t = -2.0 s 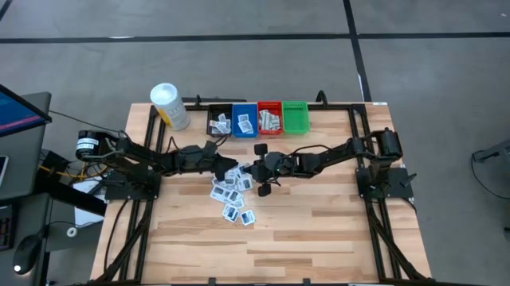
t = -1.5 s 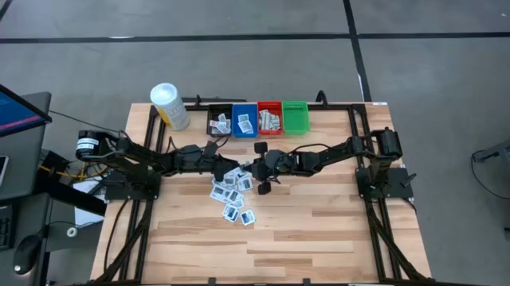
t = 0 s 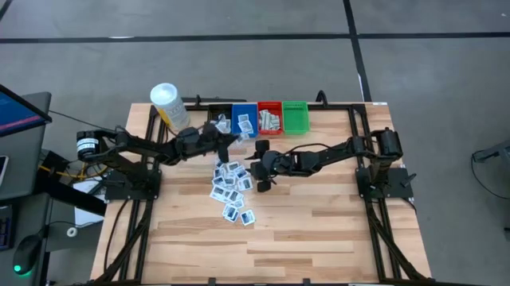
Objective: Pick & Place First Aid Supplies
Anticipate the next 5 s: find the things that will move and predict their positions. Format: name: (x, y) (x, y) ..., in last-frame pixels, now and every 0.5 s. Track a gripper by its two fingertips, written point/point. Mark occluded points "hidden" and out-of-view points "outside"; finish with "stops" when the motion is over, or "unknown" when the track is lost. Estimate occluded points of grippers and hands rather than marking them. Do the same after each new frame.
white and blue wipe packet: (242, 137) (244, 124) stops
white and blue wipe packet: (241, 173) (241, 173) (241, 173) (241, 173) (241, 173) (241, 170) (242, 166) (241, 164) (241, 162) (241, 160) (241, 158)
white and blue wipe packet: (245, 184) (245, 184) (245, 184) (245, 184) (245, 182) (248, 179) (251, 175) stops
robot's left gripper: (238, 135)/(238, 135) (241, 119)/(242, 119) (241, 115)/(243, 118) (230, 137)/(232, 141) (228, 152)/(230, 157) (230, 157)/(231, 162) (231, 157)/(232, 160) (238, 159)/(240, 162) stops
robot's right gripper: (246, 168)/(246, 159) (251, 174)/(251, 166) (250, 177)/(249, 169) (246, 187)/(245, 178) (248, 190)/(247, 184) (251, 187)/(251, 187) (247, 168)/(247, 168) (244, 164)/(244, 164) (246, 166)/(246, 166) (248, 169)/(248, 169) (244, 161)/(244, 161)

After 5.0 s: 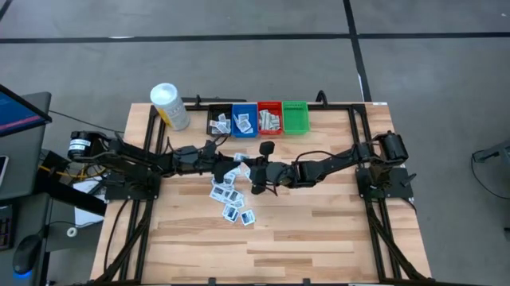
white and blue wipe packet: (241, 158) (241, 158) (240, 151) (238, 132) (243, 123) stops
robot's left gripper: (239, 160)/(240, 163) (240, 160)/(240, 161) (239, 157)/(239, 157) (238, 135)/(239, 135) (244, 125)/(244, 125) (244, 121)/(245, 122) (243, 120)/(246, 123) (244, 135)/(247, 138) (234, 143)/(237, 147) (228, 152)/(230, 156) (227, 154)/(229, 158)
robot's right gripper: (244, 161)/(244, 161) (244, 162)/(244, 161) (245, 167)/(246, 160) (254, 169)/(255, 158) (254, 170)/(255, 160) (254, 173)/(254, 164) (254, 173)/(255, 163) (248, 179)/(249, 169) (239, 177)/(239, 168) (236, 166)/(238, 159) (235, 164)/(237, 157)

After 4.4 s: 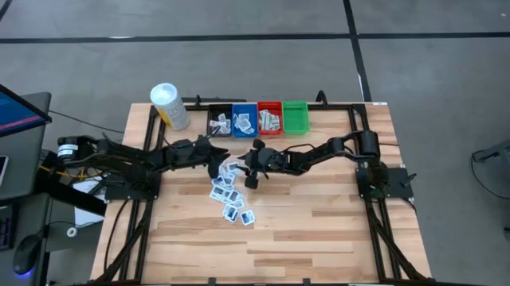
robot's left gripper: (228, 150)/(230, 154) (227, 154)/(229, 158) (227, 155)/(229, 159) (224, 160)/(226, 164) (223, 160)/(225, 165) (223, 160)/(225, 165) (223, 160)/(225, 164) (224, 159)/(226, 163) (226, 157)/(228, 160) stops
robot's right gripper: (236, 167)/(238, 160) (235, 164)/(237, 157) (234, 166)/(237, 156) (230, 172)/(232, 162) (234, 164)/(237, 155) (236, 168)/(239, 159) (240, 164)/(240, 163) (239, 160)/(239, 160) (239, 153)/(239, 153) stops

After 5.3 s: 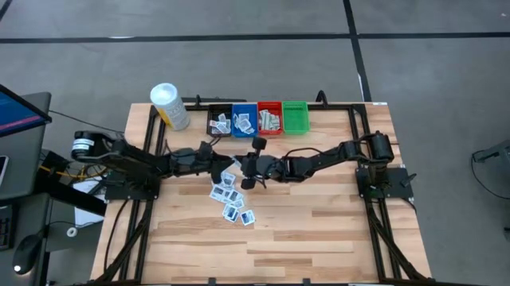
white and blue wipe packet: (237, 162) (239, 163) hidden (257, 168) (258, 168) (258, 168) (259, 168) (260, 169) (258, 161) (253, 136) (245, 123)
robot's left gripper: (233, 158)/(235, 161) (236, 158)/(238, 162) (236, 158)/(238, 161) (248, 158)/(250, 161) (256, 161)/(258, 165) (254, 158)/(257, 162) (256, 160)/(258, 164) (257, 161)/(259, 164) (261, 163)/(261, 163) (251, 130)/(251, 131) (239, 113)/(239, 113)
robot's right gripper: (236, 156)/(236, 156) (237, 157)/(237, 157) (252, 158)/(252, 158) (269, 171)/(269, 171) (283, 171)/(283, 171) stops

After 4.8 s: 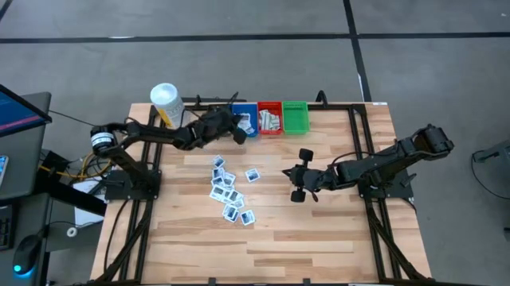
white and blue wipe packet: (218, 193) (218, 193) (218, 193) (218, 193) (218, 193) (218, 193) (218, 193) (222, 192) (223, 190) (224, 188) (227, 178)
robot's left gripper: (242, 116)/(242, 116) (239, 114)/(240, 115) (243, 130)/(246, 133) (232, 172)/(233, 176) (221, 198)/(221, 202) (216, 195)/(217, 200) (215, 187)/(217, 199) (216, 187)/(218, 197) (216, 189)/(217, 193) (218, 192)/(219, 193) (221, 182)/(222, 183)
robot's right gripper: (283, 171)/(283, 171) (283, 171)/(283, 171) (280, 175)/(280, 175) (269, 184)/(269, 184) (247, 204)/(247, 204) (246, 209)/(246, 209) (246, 209)/(246, 209) (246, 209)/(246, 209) (247, 209)/(247, 209) (251, 209)/(251, 209) (264, 206)/(264, 206)

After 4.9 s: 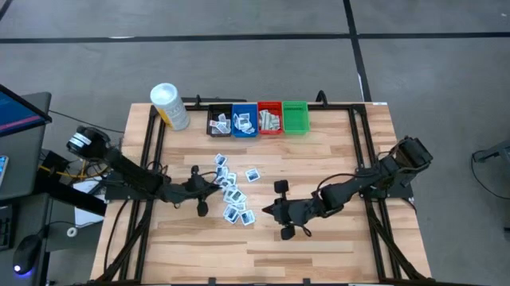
white and blue wipe packet: (226, 185) (233, 149) (241, 129) (245, 120) (243, 125) stops
robot's left gripper: (221, 187)/(222, 188) (229, 152)/(230, 153) (242, 125)/(243, 125) (243, 118)/(244, 120) (237, 111)/(242, 117) (237, 140)/(240, 147) (233, 175)/(233, 183) (229, 181)/(230, 189) (230, 181)/(230, 189) (232, 185)/(232, 193) (241, 189)/(243, 196)
robot's right gripper: (263, 208)/(263, 208) (270, 183)/(270, 183) (271, 174)/(271, 174) (271, 170)/(271, 170) (273, 153)/(273, 153) (271, 152)/(271, 152) (269, 158)/(269, 158) stops

